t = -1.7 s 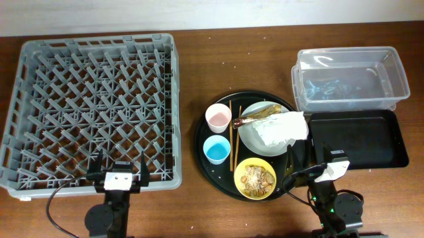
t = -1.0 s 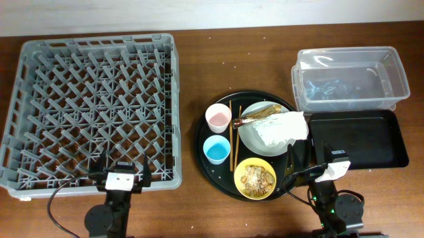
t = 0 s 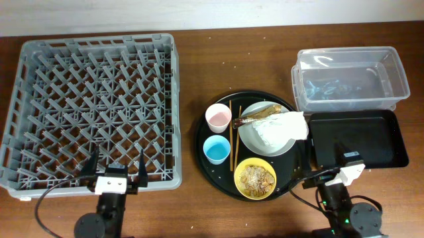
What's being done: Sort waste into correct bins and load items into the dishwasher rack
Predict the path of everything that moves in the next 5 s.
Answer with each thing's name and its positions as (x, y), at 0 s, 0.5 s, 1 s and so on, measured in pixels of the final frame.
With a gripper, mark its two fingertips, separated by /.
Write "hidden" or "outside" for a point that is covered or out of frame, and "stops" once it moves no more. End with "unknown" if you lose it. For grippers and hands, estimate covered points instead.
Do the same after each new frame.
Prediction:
white crumpled napkin: (281, 128) (281, 128) (281, 128) (281, 128) (280, 132) (306, 108) (330, 88) stops
gold wrapper: (257, 116) (257, 116) (257, 116) (257, 116) (256, 115) (255, 114) (256, 114) (256, 114) (258, 115) (262, 115) (288, 121)
robot's left gripper: (99, 146)/(140, 149) (92, 127)/(134, 132) (112, 125)/(146, 129) (115, 127)/(148, 132) stops
robot's right gripper: (297, 143)/(332, 137) (292, 119)/(328, 113) (262, 104)/(289, 114) (267, 117)/(286, 129) (269, 124)/(280, 129) (282, 114)/(282, 114) (324, 61)/(339, 70) (267, 84)/(286, 94) (257, 116)/(269, 121) (274, 100)/(274, 100) (301, 105)/(301, 105)

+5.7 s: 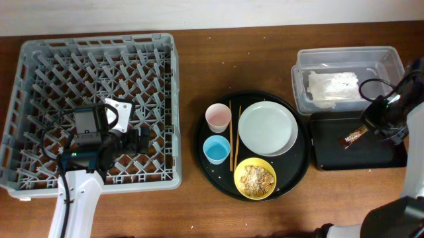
gold wrapper: (355, 136) (346, 140) (345, 140) (346, 135) stops
robot's left gripper: (115, 129)/(148, 133) (115, 129)/(148, 133) (115, 129)/(148, 133) (115, 127)/(148, 132) (110, 121)/(145, 122) (115, 119)/(149, 120) (118, 117)/(151, 116) (115, 115)/(149, 114) (109, 111)/(146, 114) (154, 94)/(188, 100) (184, 94)/(216, 102)
robot's right gripper: (369, 128)/(369, 128) (357, 133)/(358, 133) (357, 135)/(357, 135) (351, 126)/(371, 144) (292, 104)/(321, 109) (273, 105)/(302, 105) (271, 108)/(300, 109) (271, 107)/(300, 108) (271, 106)/(300, 107) (271, 106)/(300, 107) (281, 109)/(313, 113)

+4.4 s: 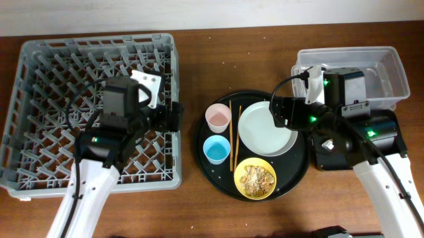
pink cup: (218, 118) (218, 118) (218, 118) (218, 117) (218, 116) (217, 116) (217, 98) (213, 88) (204, 84) (200, 85) (197, 88)
robot's left gripper: (148, 99)/(182, 105) (178, 96)/(210, 103) (186, 94)/(218, 102) (164, 101)/(195, 100) (151, 101)/(180, 96) (151, 101)/(180, 96) (180, 93)/(198, 90) (180, 80)/(179, 85) (197, 84)/(195, 92) (203, 87)/(202, 95) (204, 89)/(204, 94)
robot's right gripper: (271, 106)/(299, 107) (281, 109)/(313, 113) (272, 108)/(302, 113) (237, 98)/(257, 99) (223, 113)/(233, 114) (230, 115)/(230, 115) (240, 90)/(240, 90) (229, 82)/(229, 82) (220, 77)/(220, 77) (206, 80)/(207, 80) (214, 81)/(222, 75)

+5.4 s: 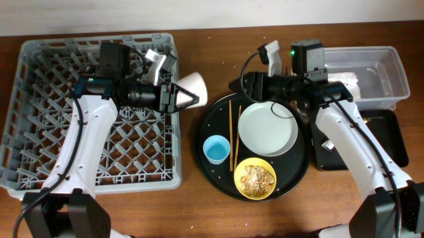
pink cup: (191, 91) (163, 107) (149, 122) (150, 136) (155, 146) (157, 150) stops
blue cup: (217, 149) (217, 149) (217, 149) (217, 149) (217, 149) (217, 148) (217, 146) (204, 97) (184, 82) (177, 85) (168, 90)
robot's left gripper: (188, 95)/(197, 98) (149, 112)/(168, 113) (136, 131)/(156, 130) (137, 140)/(159, 140) (139, 146)/(166, 147) (142, 125)/(173, 126) (157, 95)/(180, 91) (165, 82)/(175, 78) (185, 79)/(182, 76) (188, 83)/(185, 78) (179, 79)/(179, 77)
robot's right gripper: (230, 85)/(242, 85) (241, 93)/(257, 94) (243, 98)/(262, 100) (244, 103)/(263, 105) (245, 104)/(264, 107) (245, 107)/(264, 110) (223, 139)/(234, 138) (230, 103)/(230, 103) (188, 82)/(189, 82) (187, 75)/(187, 75) (198, 72)/(211, 62)

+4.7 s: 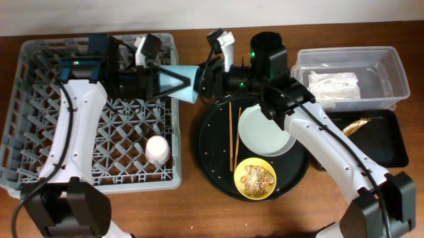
blue cup: (179, 83) (161, 95) (156, 108) (157, 113) hidden (157, 113) stops
yellow bowl: (255, 178) (255, 178) (255, 178) (255, 178) (255, 178) (255, 178) (255, 178) (261, 174) (291, 152) (321, 131) (346, 113)
food scraps: (257, 180) (257, 180) (257, 180) (257, 180) (257, 180) (257, 180) (257, 180) (263, 177) (294, 161) (325, 146) (348, 135)
robot's left gripper: (192, 84)/(189, 80) (159, 89)/(172, 88) (142, 109)/(164, 111) (142, 100)/(171, 101) (196, 131)/(221, 139) (213, 148)/(234, 155) (201, 133)/(221, 135) (163, 116)/(193, 111) stops
robot's right gripper: (182, 80)/(190, 71) (224, 79)/(243, 82) (246, 99)/(273, 105) (252, 107)/(278, 111) (276, 130)/(309, 136) (272, 154)/(301, 160) (252, 155)/(272, 159) (233, 172)/(236, 172) (247, 153)/(248, 153) (329, 106)/(329, 106) (349, 110)/(349, 110)

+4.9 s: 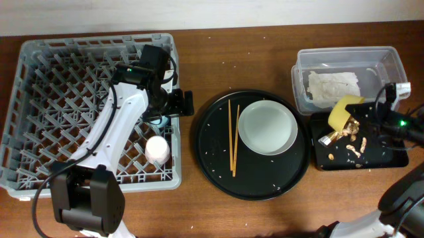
gold wrapper: (340, 133) (339, 125) (339, 122) hidden hidden (339, 122) stops
yellow bowl: (345, 113) (349, 113) (348, 119) (325, 127) (287, 151) (262, 175) stops
food scraps: (349, 134) (345, 142) (343, 145) stops
robot's left gripper: (162, 116)/(193, 111) (162, 116)/(193, 111) (162, 116)/(193, 111) (162, 116)/(193, 111) (162, 116)/(193, 111) (162, 116)/(193, 111) (162, 116)/(193, 111) (162, 116)/(193, 111) (162, 116)/(193, 111) (162, 116)/(193, 111) (204, 106)/(230, 107)
robot's right gripper: (346, 107)/(346, 107) (361, 108)/(361, 108) (358, 112)/(358, 112) (337, 111)/(337, 111) (265, 154)/(265, 154) (241, 180)/(254, 177) (242, 129)/(259, 128) (273, 129)/(287, 131) (276, 123)/(288, 125) (255, 126)/(267, 125) (317, 113)/(341, 124)

